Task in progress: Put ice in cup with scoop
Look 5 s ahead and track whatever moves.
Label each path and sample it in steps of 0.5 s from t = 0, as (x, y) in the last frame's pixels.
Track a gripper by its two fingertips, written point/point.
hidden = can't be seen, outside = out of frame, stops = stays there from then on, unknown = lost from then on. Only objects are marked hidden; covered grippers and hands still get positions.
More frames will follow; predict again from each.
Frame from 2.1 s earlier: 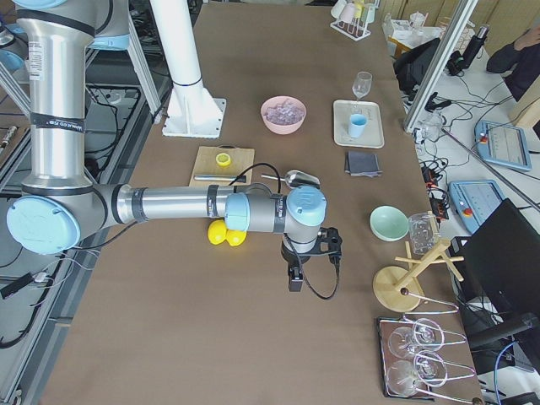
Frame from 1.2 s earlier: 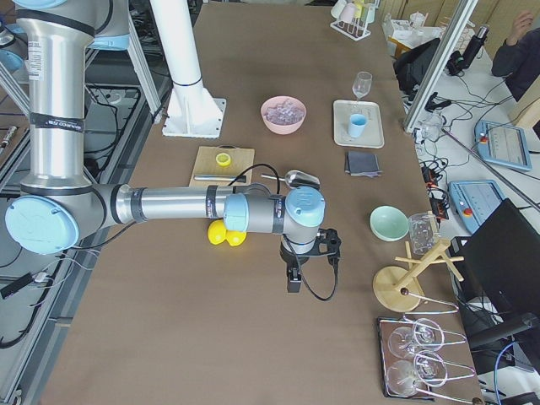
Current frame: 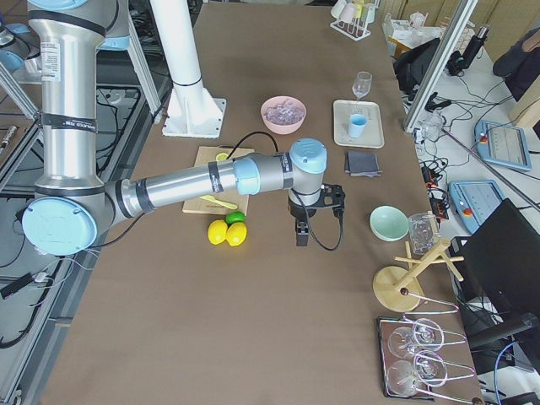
metal scoop: hidden hidden hidden (298, 180) (298, 180) (298, 180) (298, 178) (299, 175) (299, 172) (304, 168) (309, 164)
robot's left gripper: outside (307, 2)/(300, 7) (312, 20)/(302, 24) (311, 40)/(297, 43) (301, 62)/(284, 65) (290, 80)/(273, 80) (292, 87)/(274, 87) (295, 89)/(277, 90) (297, 90)/(279, 91) (297, 93)/(279, 93) (297, 95)/(280, 95)
robot's right gripper: (299, 219)/(300, 244) (296, 178)/(294, 199) (288, 158)/(284, 176) (277, 160)/(274, 177) (276, 167)/(273, 184) (271, 171)/(268, 185) (269, 176)/(267, 183) (269, 176)/(267, 182) (268, 171)/(267, 175) (277, 173)/(278, 177) (281, 175)/(284, 178)

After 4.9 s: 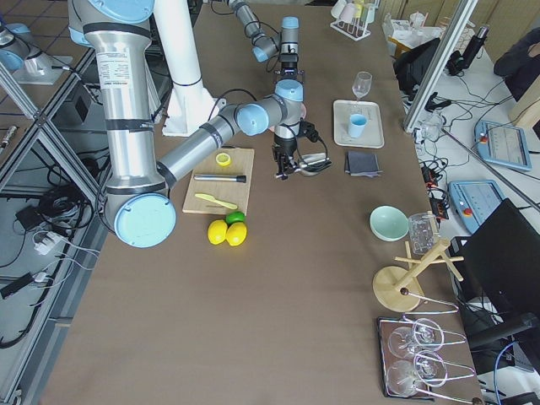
metal scoop: (309, 165) (307, 164) (304, 164) (301, 159) (296, 144) (290, 130) (286, 118) (285, 110) (284, 102) (282, 104) (279, 107)
robot's right gripper: (281, 175)/(284, 179) (281, 176)/(285, 179) (290, 175)/(295, 177) (285, 166)/(291, 167) (273, 149)/(279, 150) (273, 138)/(278, 139) (275, 118)/(280, 120) (270, 105)/(275, 107) (271, 95)/(276, 96) (269, 95)/(273, 96) (260, 97)/(265, 98)

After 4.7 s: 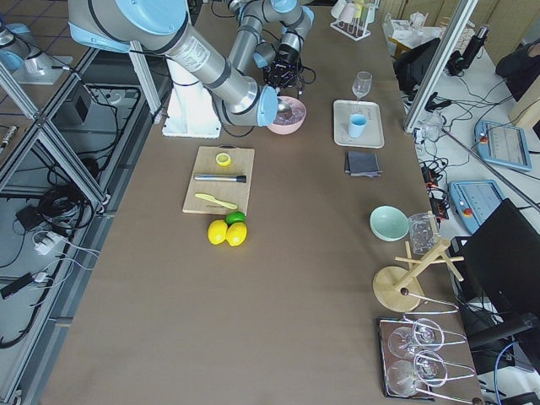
metal scoop: (282, 106) (277, 108) (273, 110) (271, 111) (272, 113) (273, 115) (274, 117) (275, 119) stops
robot's right gripper: (267, 96)/(271, 97) (258, 97)/(262, 98) (254, 99)/(258, 100) (255, 103)/(260, 104) (259, 108)/(263, 109) (260, 115)/(264, 116) (261, 121)/(265, 122) (263, 124)/(267, 125) (264, 132)/(269, 132) stops

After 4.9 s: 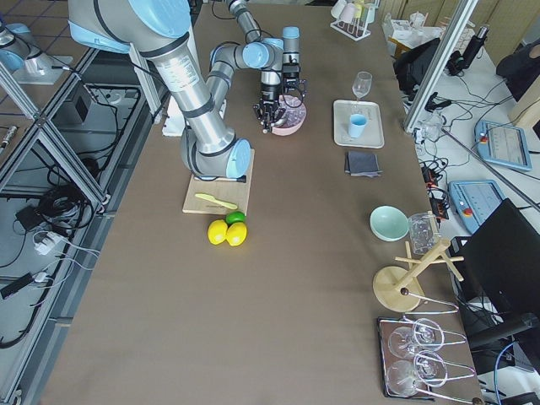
metal scoop: (277, 121) (277, 122) (278, 122) (278, 123) (278, 124) (277, 123) (277, 121) (283, 120) (288, 118) (297, 118) (319, 120)
robot's right gripper: (265, 131)/(269, 132) (266, 134)/(271, 135) (267, 136)/(271, 137) (267, 138)/(272, 139) (267, 138)/(271, 139) (265, 137)/(270, 138) (263, 134)/(267, 135) (265, 130)/(269, 132) (270, 130)/(274, 131) (284, 133)/(289, 135) (295, 137)/(299, 140)

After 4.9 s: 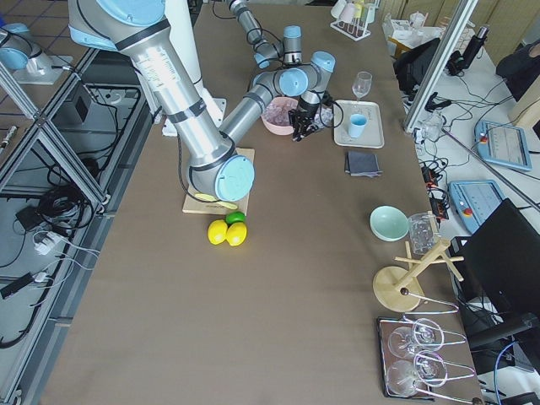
metal scoop: (318, 120) (329, 121) (337, 117) (344, 109) (350, 104) (350, 103) (344, 102) (341, 98) stops
robot's right gripper: (294, 137)/(298, 140) (303, 136)/(306, 139) (307, 134)/(309, 137) (319, 113)/(321, 117) (328, 99)/(329, 103) (321, 102)/(322, 105) (316, 97)/(316, 101) (312, 89)/(312, 93) (311, 88)/(310, 92) (312, 93)/(311, 96) (311, 93)/(311, 96)

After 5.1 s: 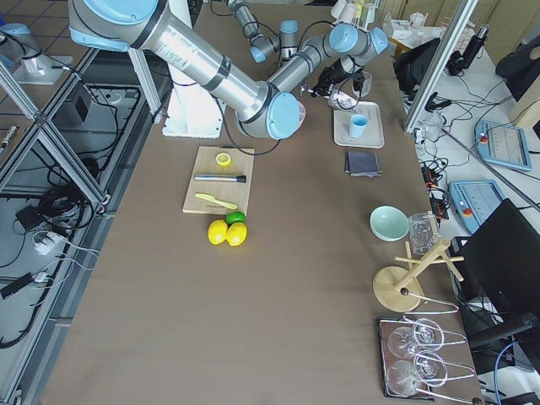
robot's right gripper: (311, 92)/(311, 96) (315, 84)/(315, 88) (318, 82)/(318, 87) (316, 84)/(316, 88) stops

